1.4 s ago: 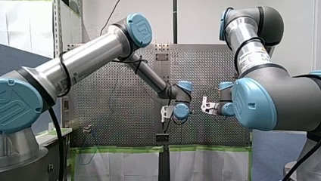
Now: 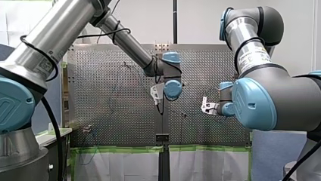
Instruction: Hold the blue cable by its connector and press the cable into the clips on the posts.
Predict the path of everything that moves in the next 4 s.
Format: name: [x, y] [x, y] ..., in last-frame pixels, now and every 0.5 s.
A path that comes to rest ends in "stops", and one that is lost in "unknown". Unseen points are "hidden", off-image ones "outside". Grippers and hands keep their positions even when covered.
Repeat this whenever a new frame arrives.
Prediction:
robot's left gripper: [176, 86] [171, 79] [163, 72] [158, 87] [152, 97] [149, 99] stops
robot's right gripper: [210, 110] [210, 110] [211, 107] [216, 93] [217, 84] stops

